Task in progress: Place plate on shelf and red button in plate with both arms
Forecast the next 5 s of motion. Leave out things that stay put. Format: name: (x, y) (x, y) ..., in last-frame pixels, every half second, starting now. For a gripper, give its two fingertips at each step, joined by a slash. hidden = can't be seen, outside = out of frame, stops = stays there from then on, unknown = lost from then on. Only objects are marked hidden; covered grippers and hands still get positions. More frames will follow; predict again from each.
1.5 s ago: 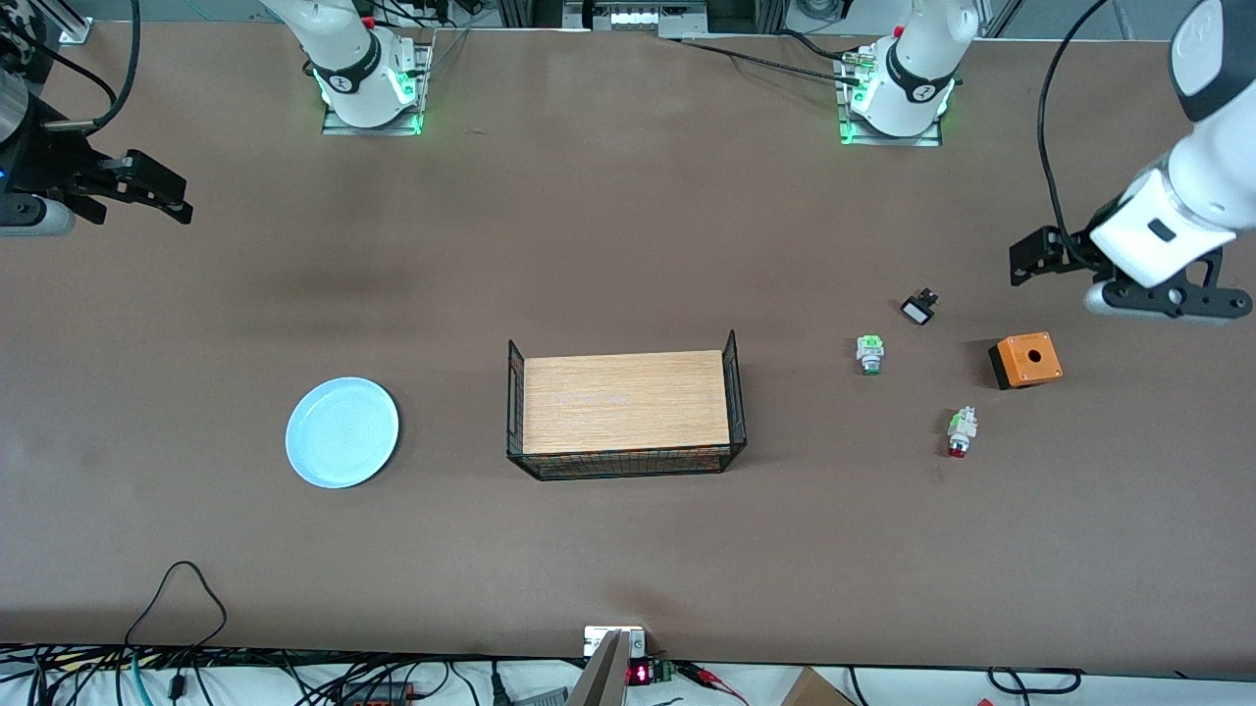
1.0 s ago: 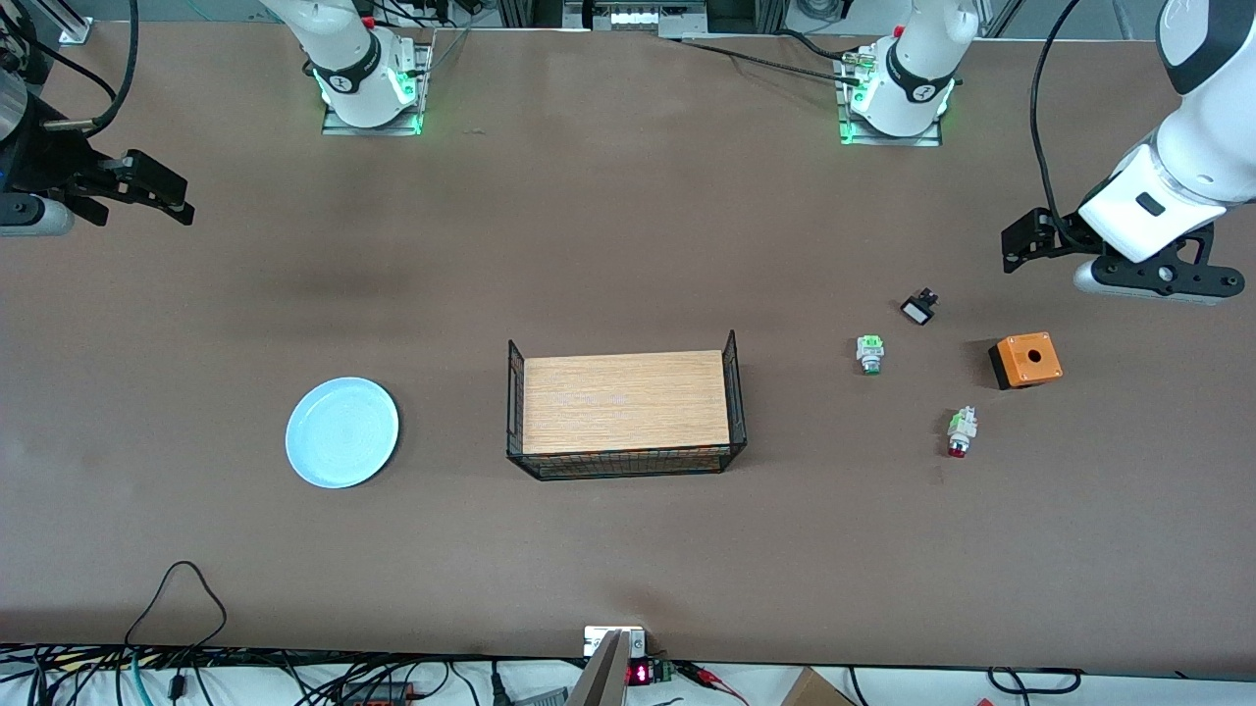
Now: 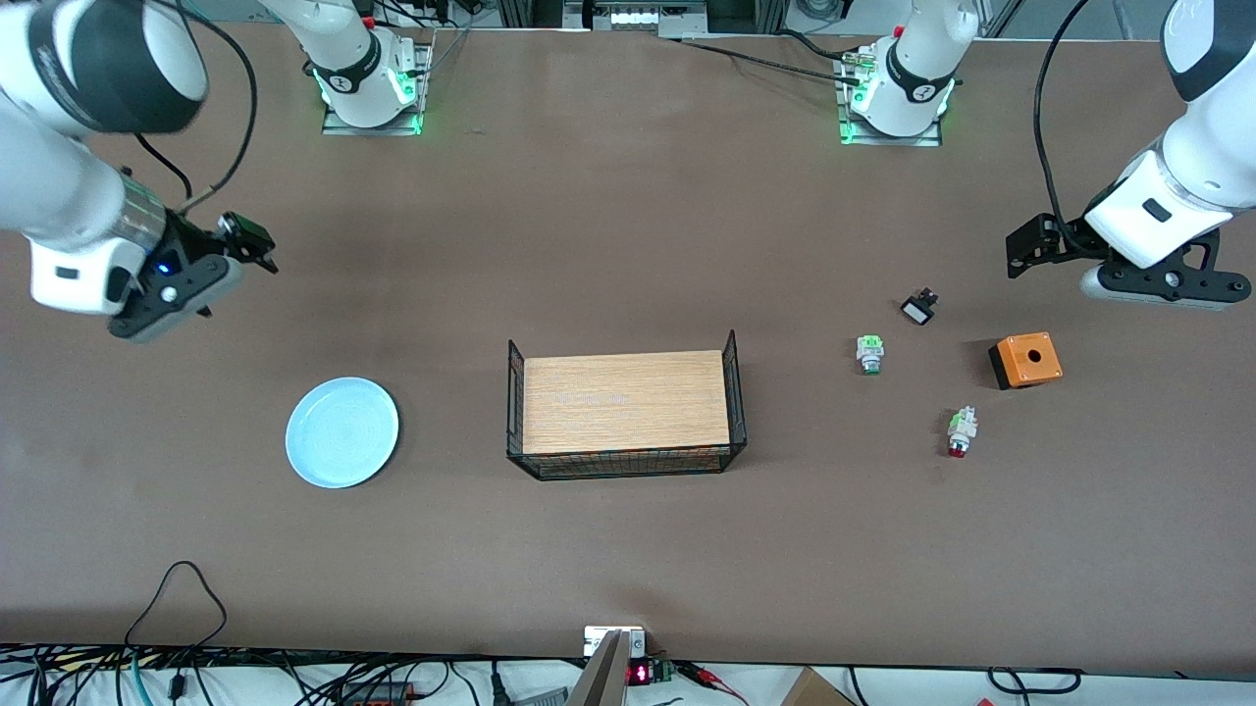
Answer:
light blue plate: (342, 431) (342, 431) (342, 431) (342, 431) (342, 431) (338, 438) (344, 447) (379, 442) (423, 429) (467, 415) (549, 366)
robot's right gripper: (207, 307)/(268, 268) (270, 366)/(306, 315) (311, 403)/(335, 353) (335, 412)/(358, 367) (345, 405)/(361, 372) (352, 395)/(357, 385) (356, 396)/(356, 395) (356, 410)/(356, 408) (390, 400)/(391, 399) (468, 355)/(468, 353) (562, 300)/(562, 299)

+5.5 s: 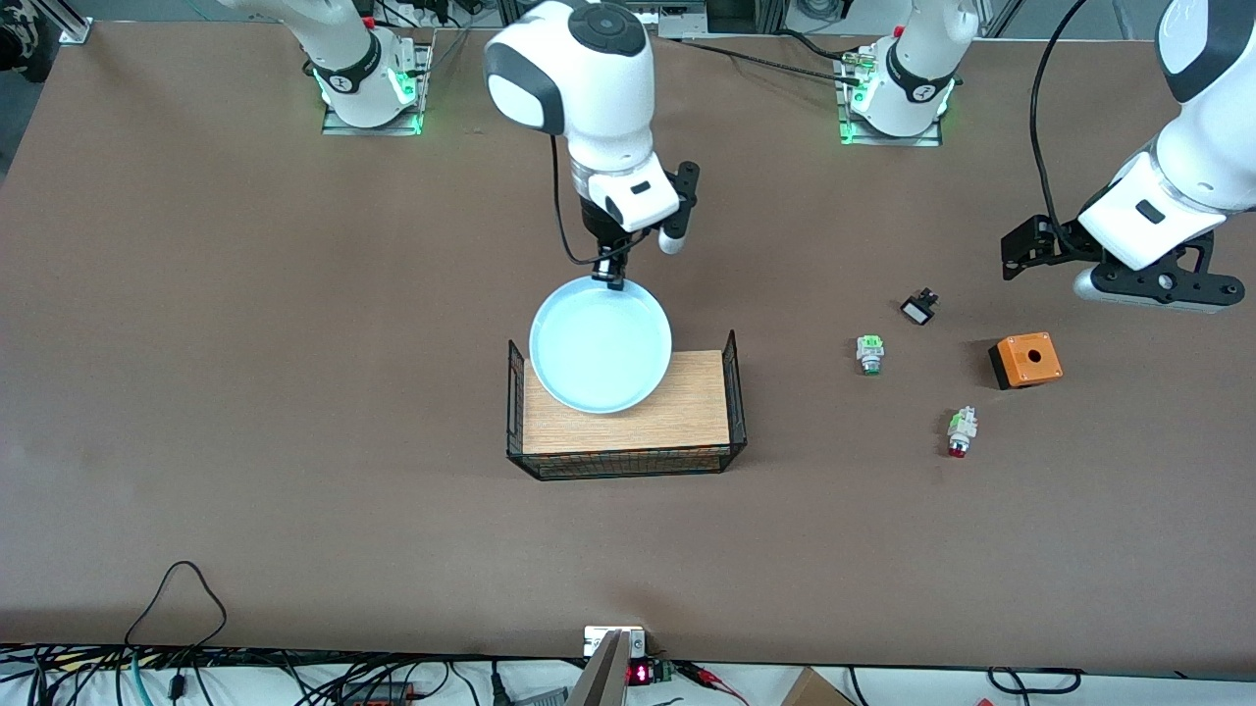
light blue plate: (600, 343) (610, 372) (610, 382) stops
red push button: (962, 431) (962, 431) (962, 431) (962, 431) (962, 431) (962, 431) hidden hidden (928, 396) (790, 350) (656, 349)
robot's left gripper: (1007, 274)/(1084, 282) (1006, 273)/(1084, 282) (1002, 273)/(1078, 281) (994, 294)/(1068, 302) (975, 342)/(1042, 353) (954, 405)/(1012, 421) (943, 430)/(982, 444) (951, 428)/(970, 435) (953, 411)/(976, 421) (788, 338)/(812, 349) (622, 333)/(645, 341)
robot's right gripper: (615, 289)/(615, 288) (623, 321)/(623, 320) (622, 333)/(624, 329) (618, 342)/(630, 309) (528, 327)/(568, 279) (388, 336)/(450, 292) (264, 321)/(338, 294) (177, 282)/(253, 274) (129, 224)/(205, 225) (133, 209)/(209, 211) (130, 210)/(206, 213)

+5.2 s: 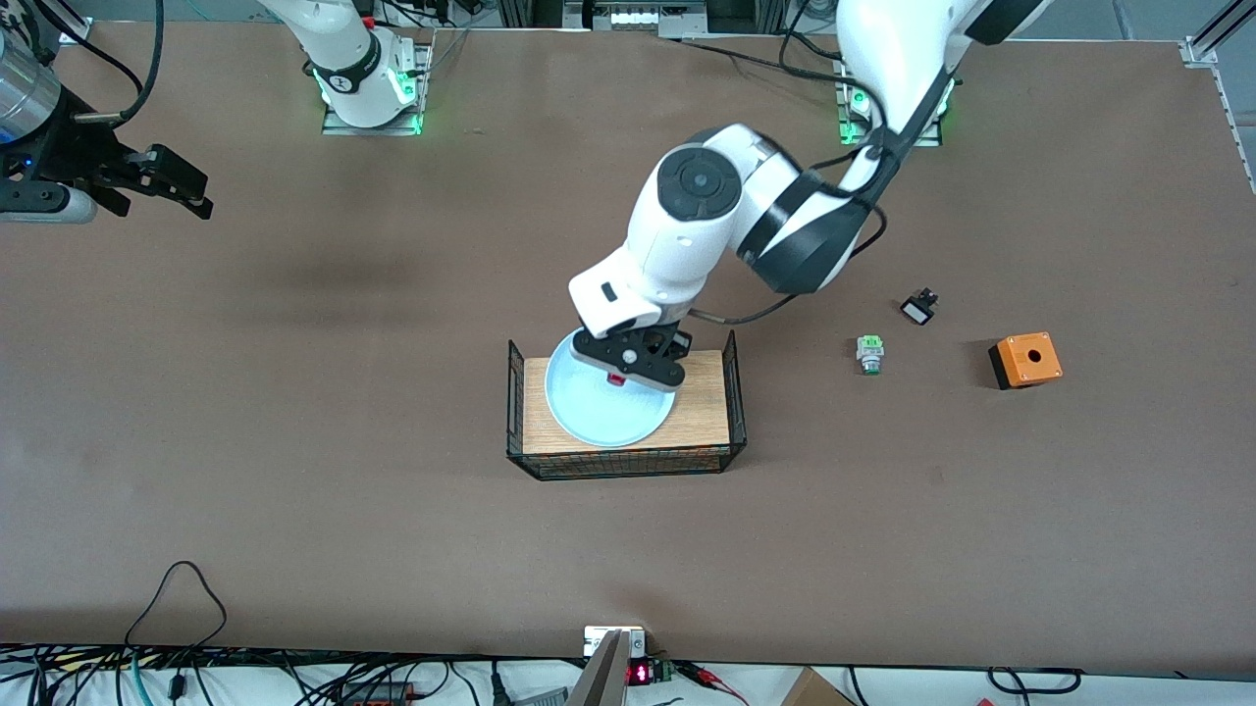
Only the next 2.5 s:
red push button: (618, 359) hidden (628, 390) stops
robot's left gripper: (610, 353)/(632, 361) (613, 380)/(634, 387) (610, 385)/(648, 398) (717, 331)/(790, 342) (912, 319)/(991, 314) (1007, 289)/(1087, 297)

